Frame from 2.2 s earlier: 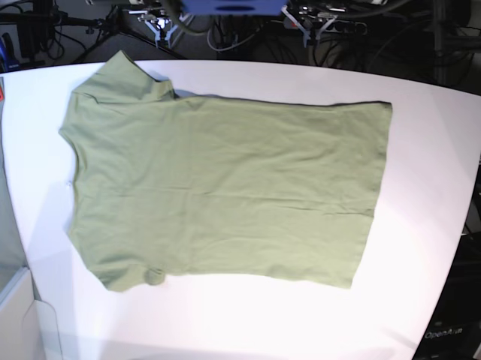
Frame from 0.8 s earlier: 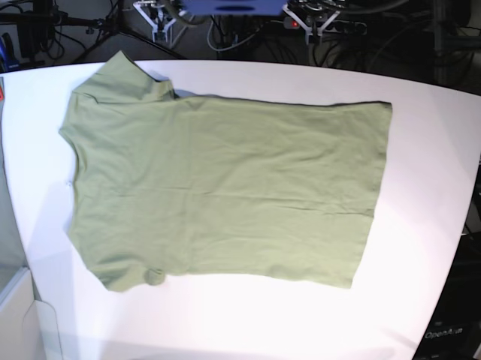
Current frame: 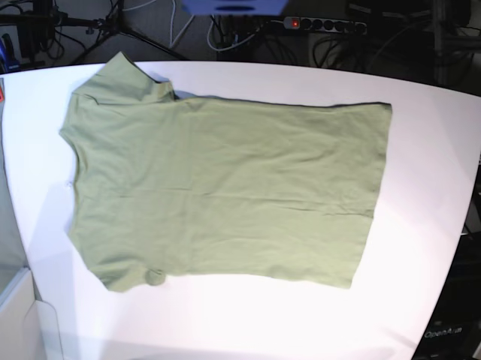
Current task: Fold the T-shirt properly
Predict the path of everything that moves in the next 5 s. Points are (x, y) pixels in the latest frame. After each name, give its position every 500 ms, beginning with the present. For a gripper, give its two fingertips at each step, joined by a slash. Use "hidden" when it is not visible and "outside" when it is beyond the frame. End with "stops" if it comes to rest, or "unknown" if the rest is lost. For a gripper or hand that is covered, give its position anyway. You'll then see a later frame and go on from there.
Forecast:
robot's left gripper: outside outside (366, 25)/(364, 25) (398, 73)/(396, 73) (406, 82)/(405, 82) (415, 85)/(413, 85) (421, 85)/(419, 86) (421, 85)/(419, 85) (421, 87)/(419, 87) (420, 115)/(401, 119) (406, 110)/(387, 115)
robot's right gripper: outside outside (82, 18)/(81, 18) (92, 76)/(90, 76) (94, 97)/(74, 89) (89, 94)/(74, 82) (111, 93)/(97, 81) (125, 77)/(123, 75) (120, 78)/(120, 78) (119, 82)/(118, 82) (119, 85)/(119, 84)

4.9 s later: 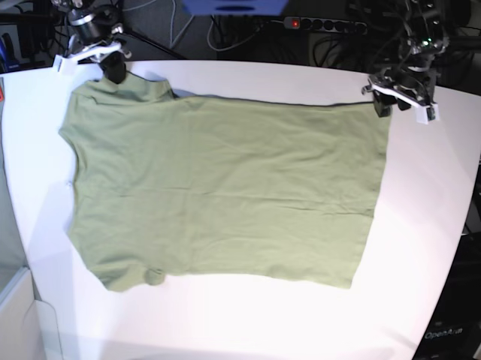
green T-shirt: (216, 183) (215, 183) (215, 184) (215, 187) (218, 197) (220, 206) stops
robot's left gripper: (399, 112)/(380, 116) (401, 119)/(383, 123) (379, 115)/(362, 116) (377, 109)/(375, 110) (388, 126)/(387, 126) (391, 177)/(390, 177) (385, 198)/(383, 199) (386, 198)/(384, 198) (392, 192)/(390, 193) (400, 192)/(393, 194) (402, 187)/(382, 190)
robot's right gripper: (119, 85)/(119, 84) (120, 85)/(120, 85) (120, 85)/(120, 85) (121, 90)/(120, 89) (116, 122)/(115, 122) (116, 170)/(115, 170) (113, 205)/(112, 204) (114, 209)/(113, 208) (143, 207)/(130, 203) (141, 193)/(128, 190) (138, 188)/(124, 186)

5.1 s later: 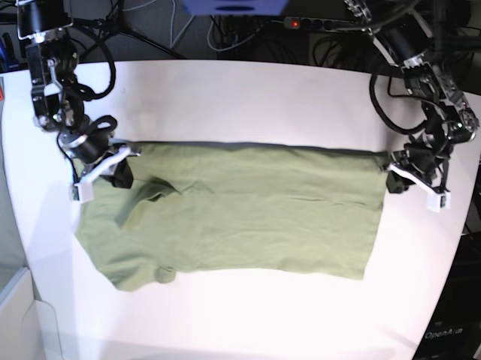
green T-shirt: (221, 209) (221, 209) (222, 207) (225, 187) (230, 169) (235, 153) (237, 152) (243, 147) stops
robot's left gripper: (395, 189)/(389, 190) (369, 190)/(367, 190) (367, 182)/(366, 182) (372, 154)/(370, 154) (371, 123)/(370, 123) (387, 117)/(386, 117) (389, 120)/(387, 120) (392, 136)/(391, 136) (427, 145)/(425, 146) (432, 141)/(430, 141) (438, 128)/(436, 129)
robot's right gripper: (132, 188)/(129, 188) (116, 182)/(115, 182) (114, 168)/(113, 168) (117, 137)/(117, 137) (115, 115)/(114, 114) (111, 106)/(111, 106) (108, 121)/(108, 121) (101, 136)/(101, 136) (104, 236)/(102, 236) (140, 245)/(122, 250) (153, 236)/(135, 244)

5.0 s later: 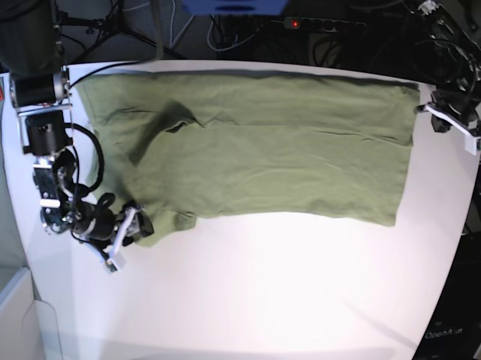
robot's left gripper: (438, 128)/(436, 129) (436, 129)/(435, 129) (436, 128)/(435, 129) (456, 145)/(455, 145) (468, 185)/(456, 191) (423, 211)/(407, 218) (416, 213)/(400, 221) (402, 219)/(385, 226) (393, 222)/(380, 227) (386, 221)/(385, 222) (384, 215)/(383, 216)
robot's right gripper: (153, 236)/(135, 244) (148, 253)/(130, 260) (156, 242)/(139, 249) (149, 245)/(148, 245) (150, 236)/(148, 236) (150, 234)/(149, 234) (150, 233)/(149, 234) (150, 233)/(149, 234) (150, 233)/(149, 233) (150, 233)/(149, 233) (143, 228)/(142, 229)

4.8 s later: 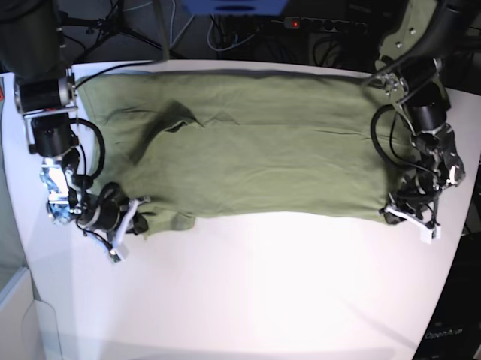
green T-shirt: (243, 146) (243, 143) (243, 134) (243, 121) (244, 116) (244, 115) (245, 113) (245, 112) stops
robot's left gripper: (388, 222)/(387, 222) (391, 210)/(389, 210) (398, 192)/(396, 192) (398, 171)/(396, 171) (409, 159)/(407, 159) (412, 154)/(410, 154) (411, 154)/(410, 154) (411, 154)/(409, 154) (411, 153)/(409, 153) (409, 141)/(407, 142) (407, 122)/(405, 122)
robot's right gripper: (148, 233)/(147, 233) (142, 216)/(141, 217) (123, 196)/(121, 197) (117, 156)/(116, 157) (122, 117)/(120, 118) (129, 103)/(127, 104) (136, 95)/(129, 99) (117, 101)/(105, 106) (113, 101)/(102, 106) (112, 105)/(101, 110) (108, 112)/(106, 112)

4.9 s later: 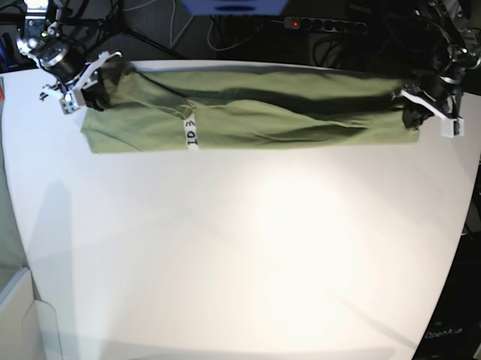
green T-shirt: (245, 110) (245, 106) (245, 106) (245, 111) (242, 137) (232, 152) (231, 153) (226, 151) (222, 148) stops
robot's left gripper: (408, 127)/(406, 127) (406, 112)/(404, 112) (413, 122)/(398, 122) (404, 135)/(388, 136) (393, 162)/(379, 164) (397, 177)/(382, 179) (440, 182)/(425, 186) (426, 133)/(412, 137) (431, 153)/(405, 162) (401, 167)/(368, 171) (389, 165)/(367, 170)
robot's right gripper: (108, 111)/(105, 112) (108, 111)/(106, 112) (108, 111)/(106, 112) (108, 117)/(106, 117) (98, 147)/(97, 147) (84, 161)/(82, 162) (83, 161)/(81, 161) (76, 150)/(74, 151) (81, 149)/(70, 152) stops

